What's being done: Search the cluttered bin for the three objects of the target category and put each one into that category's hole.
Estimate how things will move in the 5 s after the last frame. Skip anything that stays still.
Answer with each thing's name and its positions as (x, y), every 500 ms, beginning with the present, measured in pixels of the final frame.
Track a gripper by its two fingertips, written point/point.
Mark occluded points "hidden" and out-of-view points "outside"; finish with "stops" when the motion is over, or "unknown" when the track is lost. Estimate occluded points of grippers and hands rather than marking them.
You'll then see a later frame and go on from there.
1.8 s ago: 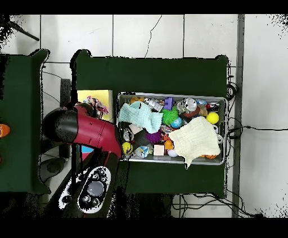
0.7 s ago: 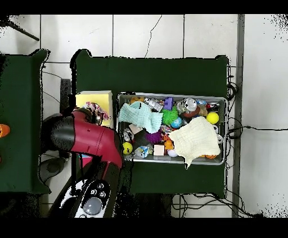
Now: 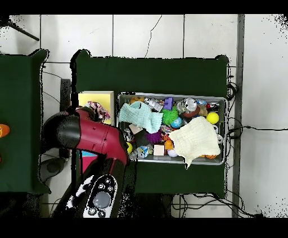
pink floral cloth: (97, 110) (98, 110) (99, 108) (98, 101) stops
gripper: (93, 108)/(101, 110) (93, 108)/(101, 110) (96, 108)/(104, 111) (105, 108)/(114, 111) (103, 114)/(114, 116) (108, 114)/(119, 117) (123, 119)/(133, 122) (131, 131)/(141, 133) (132, 142)/(142, 144) (142, 148)/(151, 151) (149, 150)/(159, 152)

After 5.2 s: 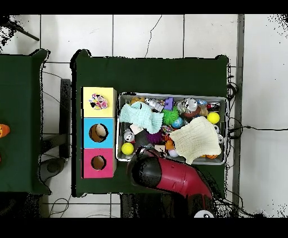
gripper: (150, 149)/(159, 151) (157, 144)/(166, 146) (162, 149)/(171, 150) (159, 150)/(167, 150) (160, 148)/(168, 148) (162, 149)/(171, 150) (168, 147)/(177, 148) (169, 136)/(178, 136) (167, 130)/(176, 130) (165, 132)/(173, 132) (164, 133)/(172, 133)

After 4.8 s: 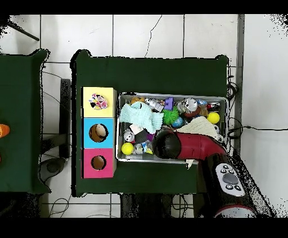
gripper: (164, 133)/(172, 133) (165, 130)/(173, 131) (167, 125)/(176, 126) (166, 126)/(174, 126) (164, 127)/(172, 127) (164, 126)/(172, 126) (163, 124)/(172, 125) (163, 124)/(172, 124) (163, 124)/(172, 124) (167, 124)/(167, 124) (167, 124)/(167, 124)

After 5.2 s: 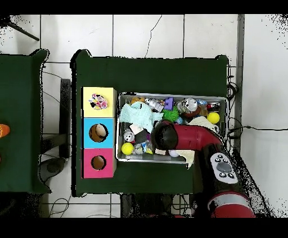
gripper: (167, 122)/(167, 122) (170, 119)/(170, 119) (171, 119)/(172, 119) (166, 121)/(175, 121) (162, 125)/(171, 125) (163, 129)/(172, 129) (165, 130)/(174, 130) (165, 132)/(173, 132) (163, 134)/(172, 134) (165, 131)/(173, 131) (170, 125)/(179, 126)

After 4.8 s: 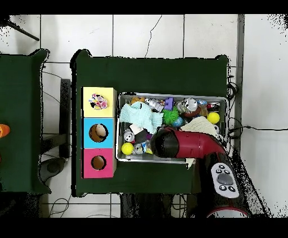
gripper: (168, 127)/(177, 127) (172, 123)/(181, 123) (172, 127)/(181, 127) (168, 128)/(177, 128) (164, 127)/(173, 127) (165, 128)/(173, 128) (164, 129)/(172, 129) (164, 128)/(172, 128) (168, 128)/(168, 128) (168, 127)/(168, 127) (169, 123)/(169, 123)

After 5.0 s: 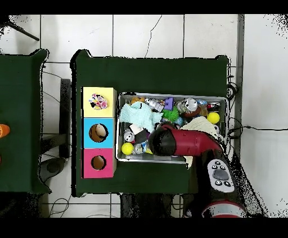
multicoloured patterned cloth: (164, 126) (163, 123) (160, 120) (153, 121) (142, 122) (131, 123) (121, 122) (108, 118) (100, 114) (102, 106) (100, 101)
gripper: (169, 123)/(169, 123) (169, 121)/(169, 121) (166, 123)/(166, 123) (156, 126)/(156, 126) (144, 127)/(144, 127) (133, 130)/(133, 130) (126, 128)/(126, 128) (108, 123)/(108, 123) (101, 119)/(101, 119) (107, 113)/(107, 113) (105, 107)/(105, 107)

